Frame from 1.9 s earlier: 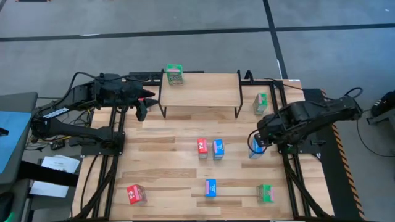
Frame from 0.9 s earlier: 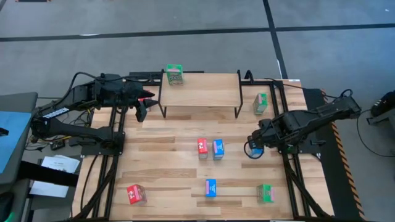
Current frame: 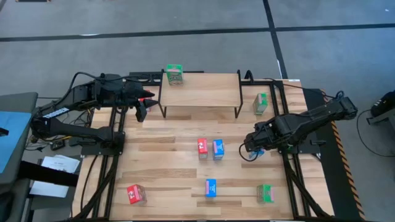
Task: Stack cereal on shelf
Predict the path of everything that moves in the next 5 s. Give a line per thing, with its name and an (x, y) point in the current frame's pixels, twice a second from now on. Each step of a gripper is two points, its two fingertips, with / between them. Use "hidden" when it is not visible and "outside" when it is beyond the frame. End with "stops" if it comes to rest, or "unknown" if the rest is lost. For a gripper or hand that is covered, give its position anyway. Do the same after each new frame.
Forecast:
blue cereal box: (257, 148) (257, 148) (257, 148) (257, 148) (257, 148) (257, 148) (257, 148) (256, 148) (253, 145) (243, 137) (235, 117)
robot's right gripper: (255, 149)/(265, 148) (254, 149)/(264, 148) (252, 150)/(262, 149) (254, 151)/(263, 149) (253, 150)/(263, 148) (255, 151)/(262, 150) (258, 150)/(260, 149) (259, 149)/(259, 149) (258, 147)/(258, 147) (249, 138)/(249, 137) (242, 116)/(242, 116)

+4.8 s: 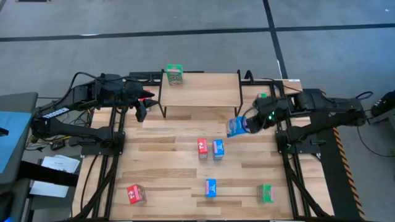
blue cereal box: (238, 126) (232, 102) (228, 86) (228, 82) (228, 81) stops
robot's right gripper: (245, 126)/(245, 126) (239, 101)/(239, 101) (235, 80)/(235, 80) (234, 78)/(234, 77) (232, 78)/(234, 77) (231, 76)/(236, 75) (234, 78)/(238, 76) (240, 96)/(244, 91) (235, 102)/(240, 99) (221, 99)/(225, 96) (223, 93)/(228, 90)

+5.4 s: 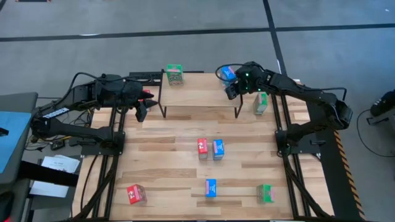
robot's right gripper: (226, 89)/(230, 87) (229, 86)/(234, 84) (231, 83)/(236, 81) (233, 80)/(238, 78) (234, 79)/(239, 78) (234, 76)/(240, 74) (238, 74)/(243, 73) (236, 70)/(242, 69) (235, 69)/(240, 67) (237, 69)/(242, 68) (240, 74)/(245, 73)

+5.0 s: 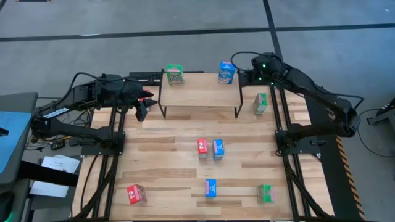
robot's right gripper: (240, 74)/(245, 73) (233, 81)/(238, 80) (228, 79)/(233, 77) (229, 78)/(234, 76) (220, 80)/(224, 78) (224, 79)/(229, 77) (227, 75)/(232, 74) (228, 74)/(233, 73) (229, 78)/(233, 76) (221, 92)/(225, 90) (211, 101)/(214, 95)

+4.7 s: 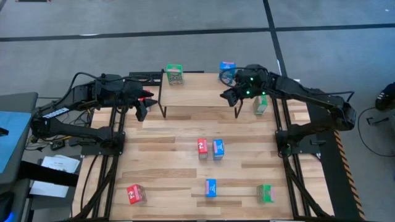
robot's left gripper: (154, 95)/(157, 101) (154, 95)/(157, 101) (151, 96)/(154, 102) (146, 97)/(149, 103) (145, 97)/(148, 104) stops
robot's right gripper: (219, 96)/(223, 93) (209, 102)/(211, 96) (210, 99)/(212, 93) (199, 117)/(202, 112) (186, 127)/(191, 122) (194, 133)/(203, 128) (199, 142)/(209, 136) (199, 150)/(209, 145) stops

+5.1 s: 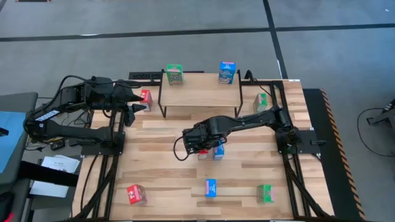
red cereal box: (203, 149) (203, 148) (200, 148) (201, 149) (201, 149) (201, 149) (201, 149) (201, 150) (199, 130) (196, 110) (195, 97)
robot's right gripper: (197, 150)/(208, 147) (199, 150)/(209, 147) (199, 149)/(209, 146) (197, 149)/(208, 146) (195, 151)/(206, 147) (196, 152)/(206, 147) (197, 152)/(204, 148) (197, 153)/(203, 149) (192, 139)/(195, 134) (196, 110)/(199, 104) (204, 90)/(206, 84)

